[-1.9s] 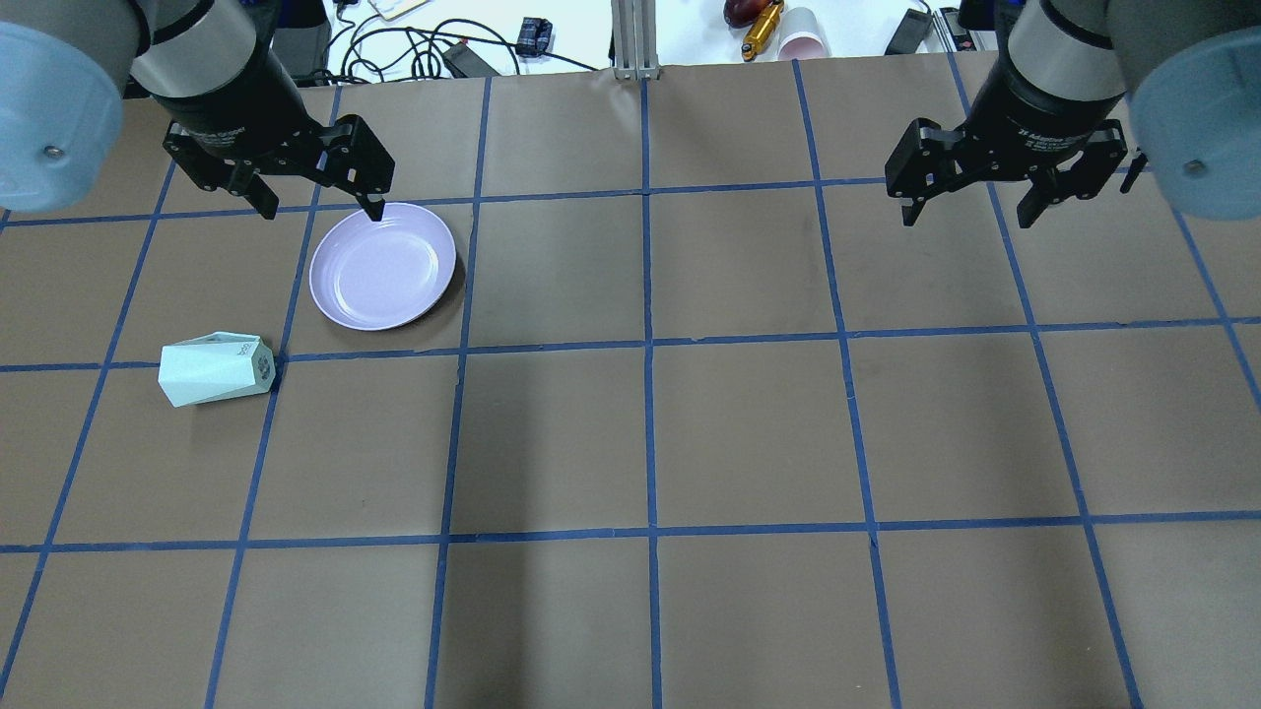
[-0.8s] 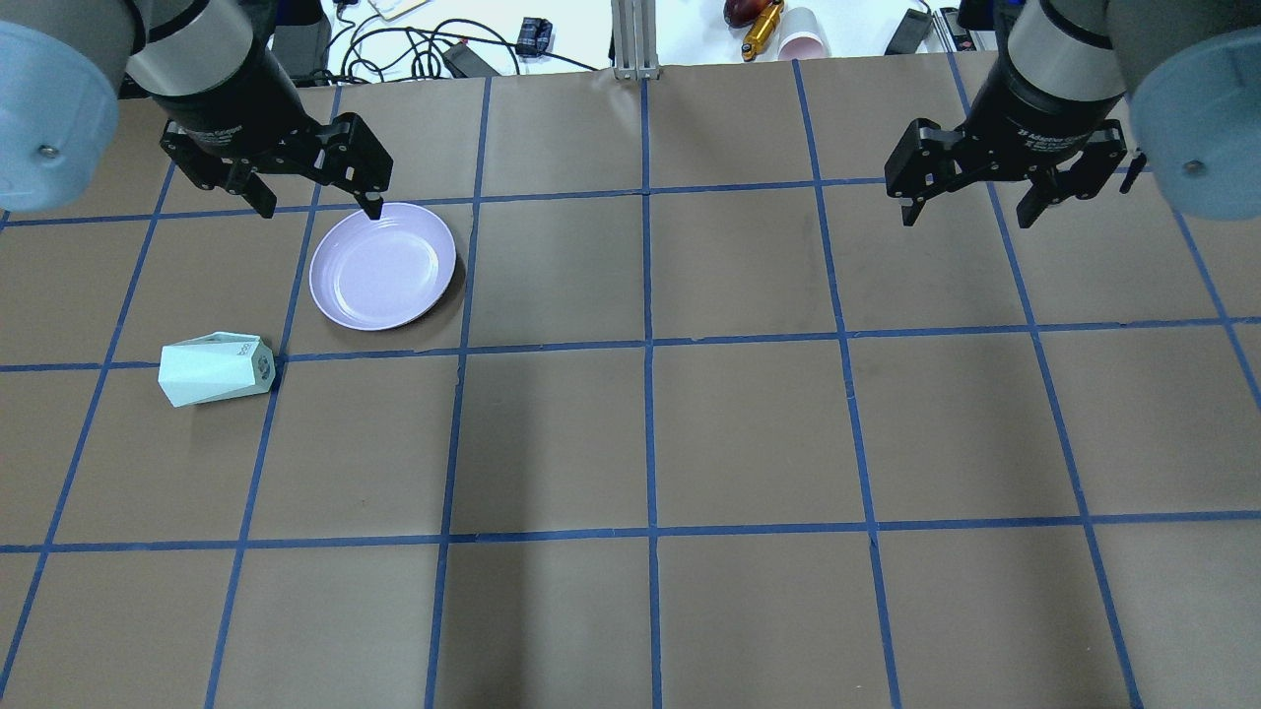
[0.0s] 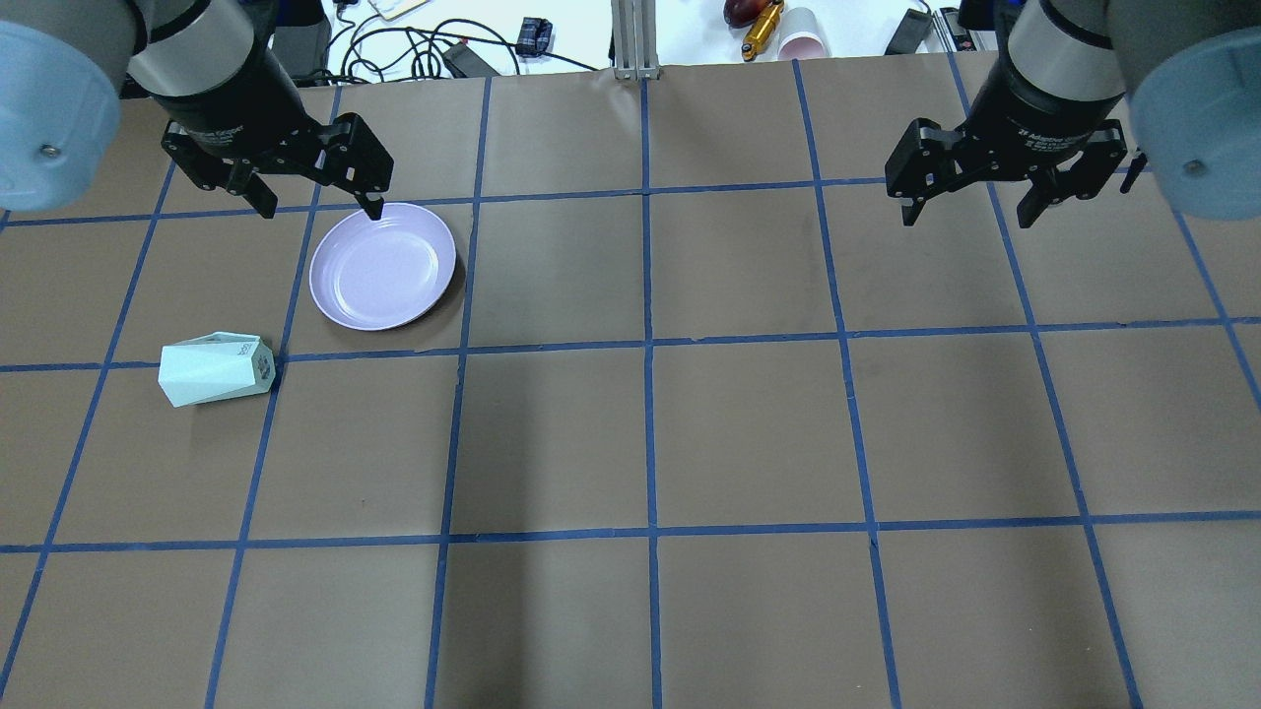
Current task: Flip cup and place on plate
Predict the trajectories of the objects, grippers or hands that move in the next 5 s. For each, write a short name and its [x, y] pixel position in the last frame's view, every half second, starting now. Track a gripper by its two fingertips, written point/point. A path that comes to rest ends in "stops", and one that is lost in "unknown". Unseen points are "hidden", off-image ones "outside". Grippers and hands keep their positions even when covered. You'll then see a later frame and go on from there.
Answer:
robot's left gripper: [277, 211]/[375, 213] [277, 211]/[375, 213] [266, 210]/[364, 212] [215, 210]/[313, 208] [127, 229]/[226, 220] [54, 241]/[148, 235] outside/[82, 274] outside/[46, 304] [43, 322]/[96, 306] [92, 333]/[132, 319] [100, 352]/[130, 333]

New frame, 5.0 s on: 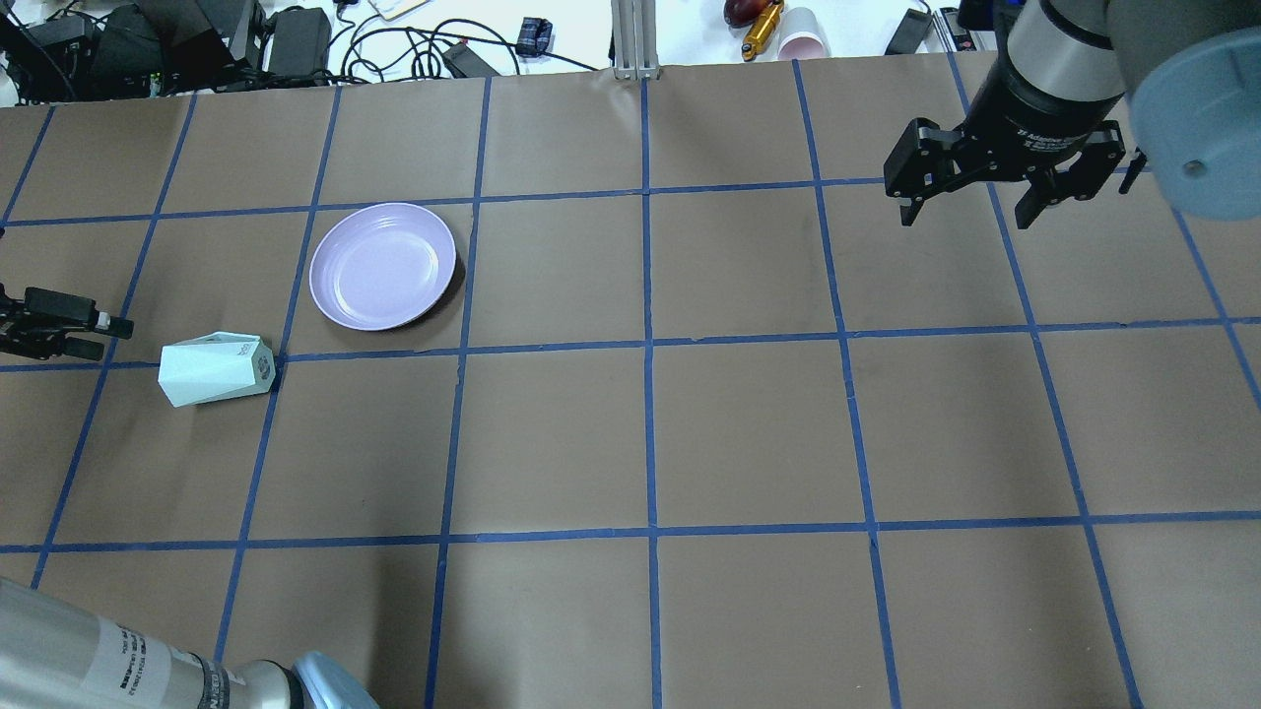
robot's left gripper: [100, 352]/[130, 333] [115, 372]/[129, 345] [136, 374]/[140, 345] [154, 374]/[154, 348] [170, 375]/[163, 352] [183, 372]/[173, 348] [193, 377]/[179, 349] [203, 380]/[188, 352] [208, 376]/[197, 354] [211, 369]/[207, 360] [211, 366]/[208, 361]

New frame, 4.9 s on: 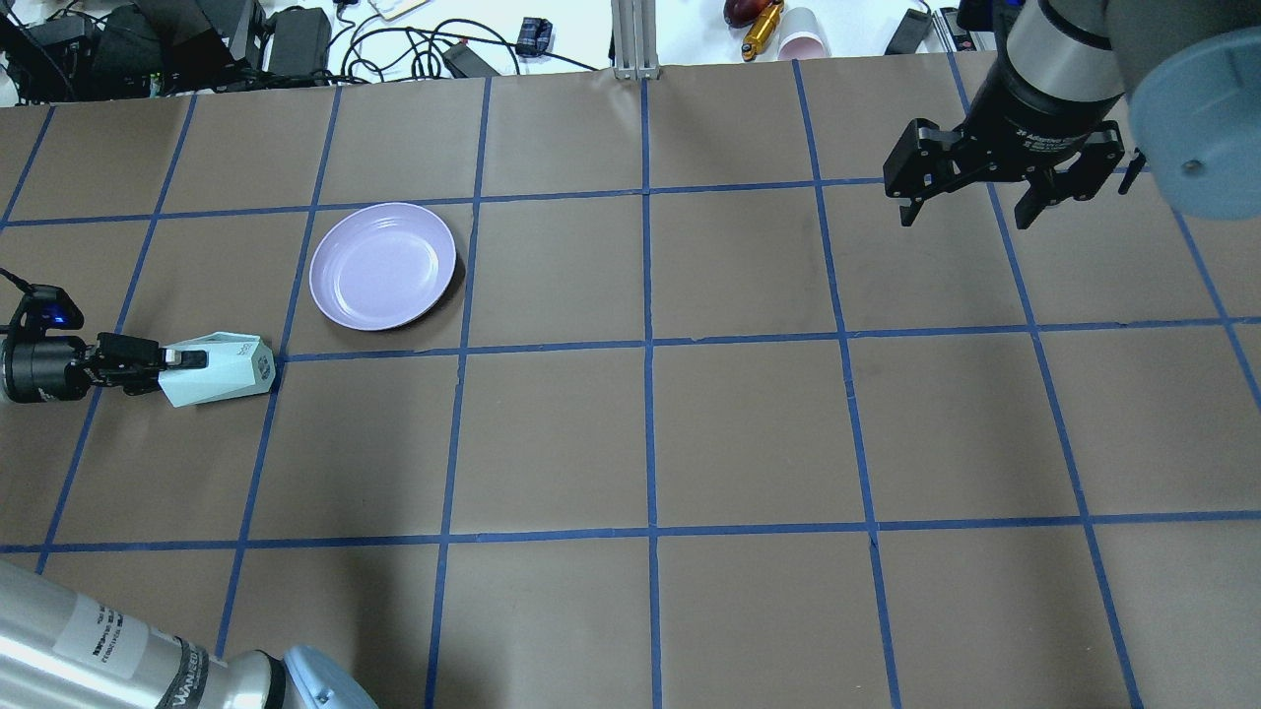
mint green faceted cup: [215, 368] [206, 367] [199, 362] [193, 350] [192, 340] [191, 330] [198, 274] [248, 231] [282, 225] [310, 228] [337, 232]
robot's left gripper: [211, 367]/[208, 362] [207, 363]/[205, 359] [198, 355]/[197, 353] [194, 342]/[193, 339] [198, 330]/[200, 329] [203, 334]/[206, 333] [220, 290]/[225, 291] [268, 246]/[273, 248] [322, 242]/[328, 244] [348, 239]/[354, 241] [369, 243]/[375, 246]

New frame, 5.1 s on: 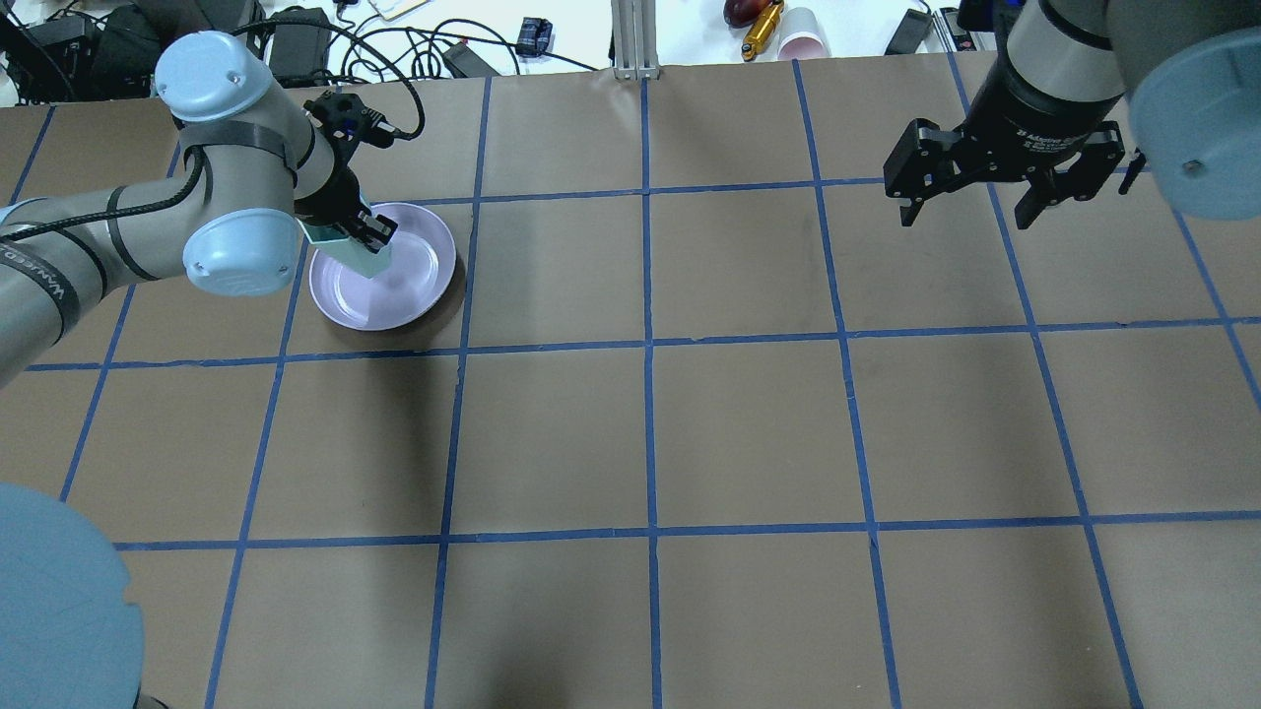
mint green faceted cup: [345, 232] [358, 245] stops
robot's left gripper: [373, 246]/[378, 248] [381, 256]/[386, 259] [387, 262]/[392, 264] [386, 266]/[398, 272] [363, 254]/[416, 279] [355, 243]/[413, 271] [339, 227]/[400, 256] [311, 204]/[377, 234] [275, 176]/[354, 195] [259, 158]/[349, 160] [276, 170]/[370, 174]

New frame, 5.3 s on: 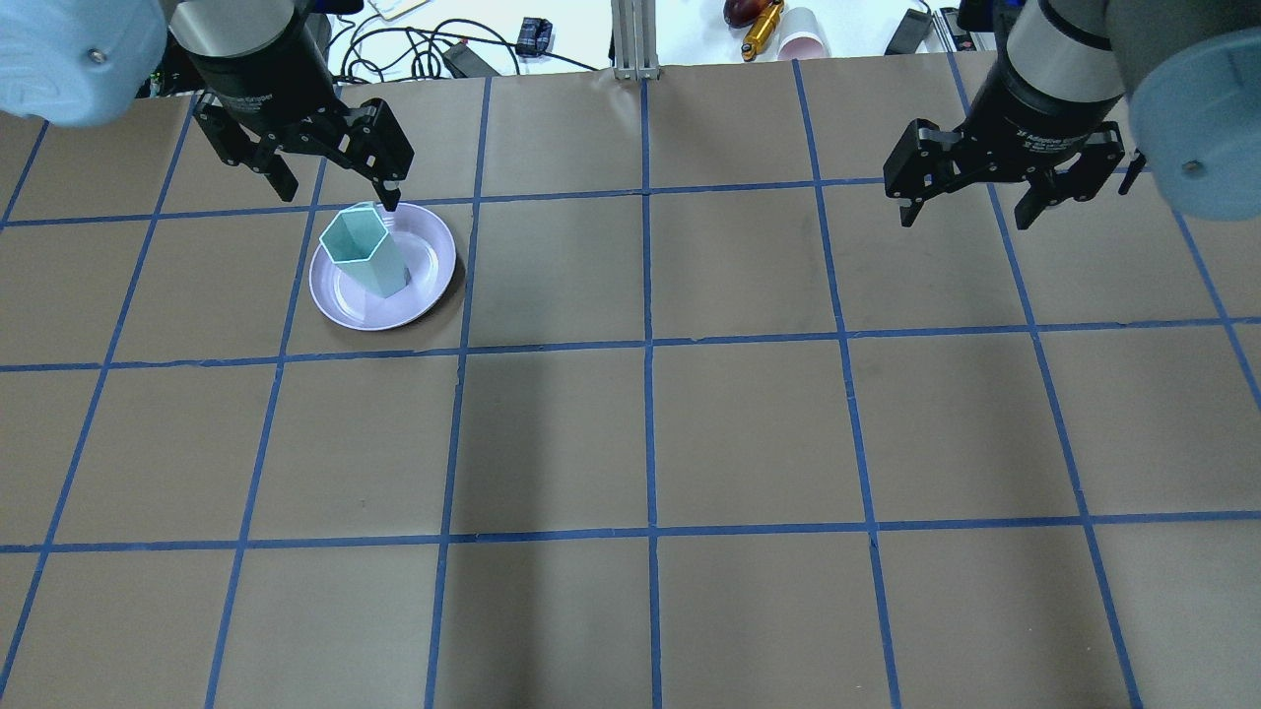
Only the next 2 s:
robot's left gripper: [295, 194]/[389, 203] [291, 211]/[387, 220] [271, 208]/[371, 208] [251, 203]/[351, 197] [253, 205]/[353, 198]

